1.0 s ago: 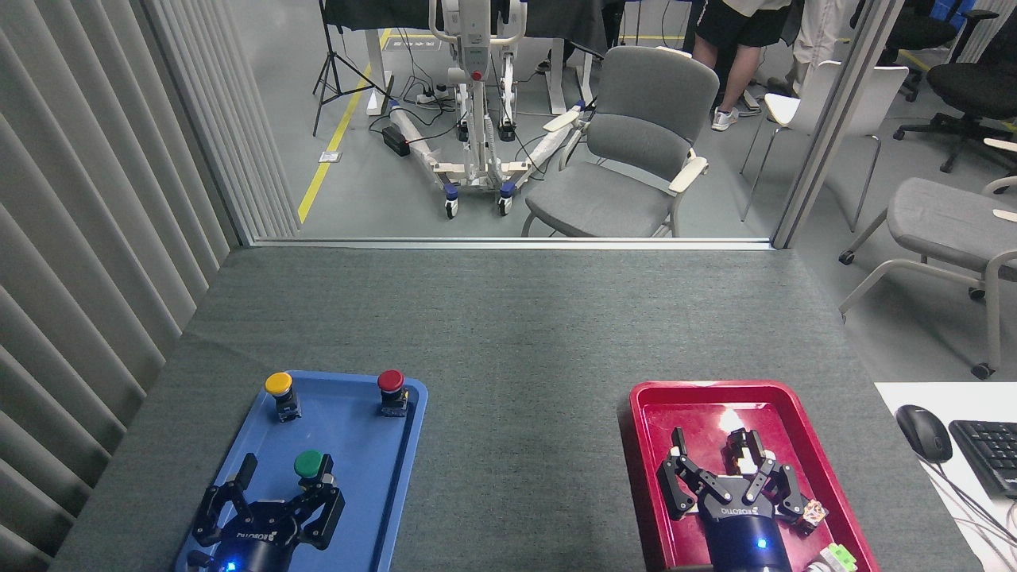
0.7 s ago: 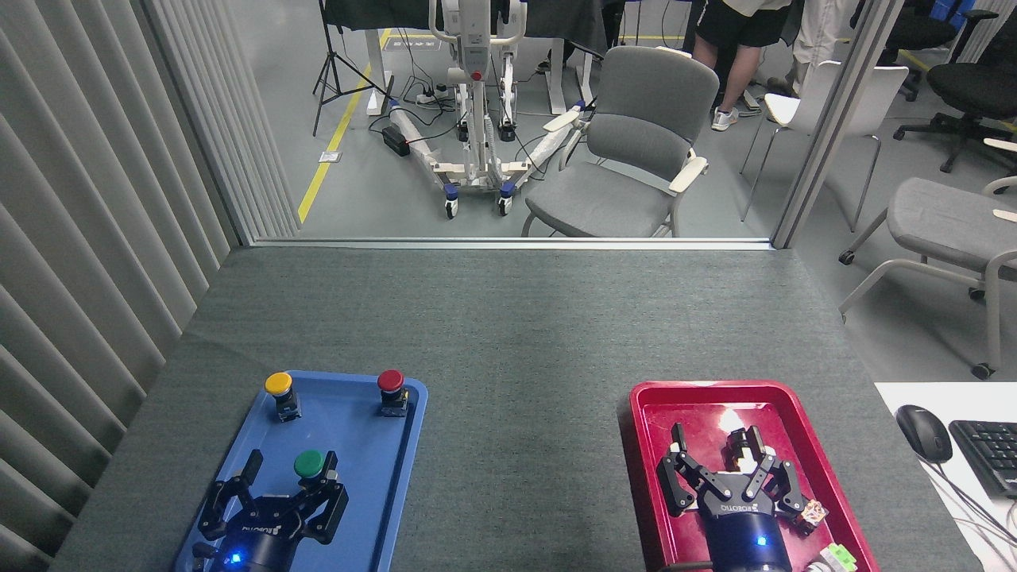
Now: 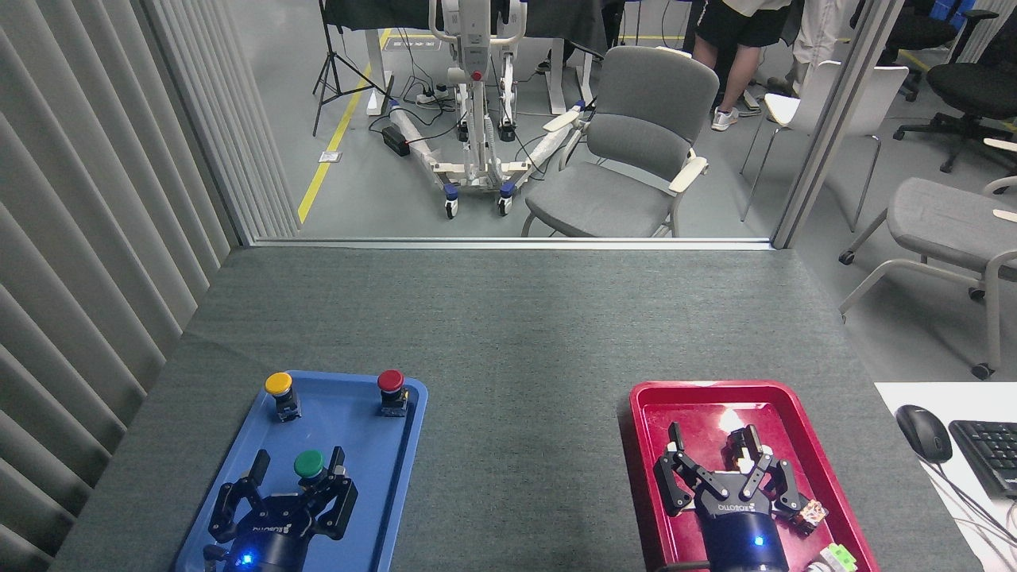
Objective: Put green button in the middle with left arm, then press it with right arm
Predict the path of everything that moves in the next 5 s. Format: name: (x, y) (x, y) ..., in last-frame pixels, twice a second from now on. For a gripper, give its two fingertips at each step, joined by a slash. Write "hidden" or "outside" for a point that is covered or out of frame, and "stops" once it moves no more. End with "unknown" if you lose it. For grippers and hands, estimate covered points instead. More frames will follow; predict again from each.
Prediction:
green push button: (313, 475) (313, 475) (313, 475) (309, 465) (433, 459) (533, 469) (534, 480) stops
robot's left gripper: (267, 449)/(336, 445) (267, 504)/(333, 498) (287, 465)/(334, 464) (309, 456)/(309, 456) (485, 408)/(485, 408) (530, 446)/(569, 468) (505, 421)/(560, 454) (350, 432)/(411, 452) (262, 428)/(329, 437) (219, 428)/(284, 426) (220, 425)/(290, 433)
robot's right gripper: (743, 426)/(674, 425) (743, 431)/(674, 431) (739, 436)/(670, 435) (736, 438)/(668, 438) (740, 436)/(672, 436) (738, 438)/(671, 439) (699, 430)/(668, 432) (567, 431)/(567, 431) (540, 471)/(539, 471) (610, 399)/(542, 412) (728, 461)/(658, 460)

